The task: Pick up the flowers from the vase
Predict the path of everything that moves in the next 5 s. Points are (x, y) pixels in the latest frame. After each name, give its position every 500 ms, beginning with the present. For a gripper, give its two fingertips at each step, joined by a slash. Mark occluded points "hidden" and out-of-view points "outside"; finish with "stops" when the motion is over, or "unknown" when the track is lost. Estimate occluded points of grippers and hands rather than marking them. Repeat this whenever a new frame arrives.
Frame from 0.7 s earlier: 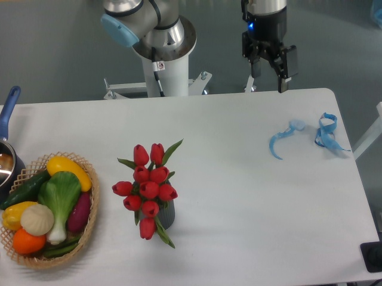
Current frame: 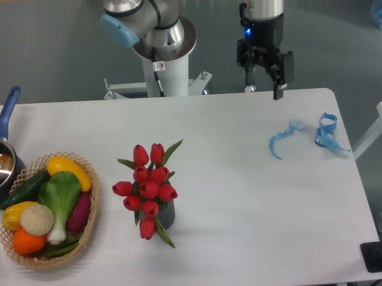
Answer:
red tulip bouquet: (149, 189) (149, 189) (149, 189) (149, 189) (149, 189) (149, 189) (149, 189) (150, 190) (152, 193) (149, 182) (148, 171)
gripper: (278, 97)/(253, 84) (255, 115)/(221, 104) (221, 141)/(188, 123) (188, 161)/(158, 139) (186, 183)/(157, 160) (179, 199)/(152, 174) (171, 202)/(145, 176) (165, 204)/(146, 183) (161, 201)/(149, 189) (158, 195)/(146, 183) (157, 182)/(142, 170)

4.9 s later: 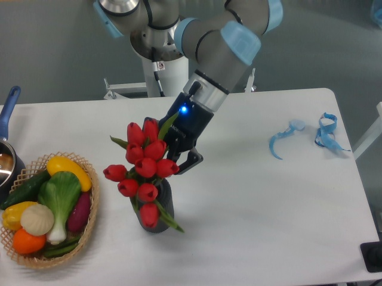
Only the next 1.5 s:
red tulip bouquet: (146, 173) (165, 158) (191, 147) (223, 139)
gripper: (154, 183)/(140, 171) (169, 172)/(151, 159) (181, 162)/(160, 148) (219, 154)/(195, 142)

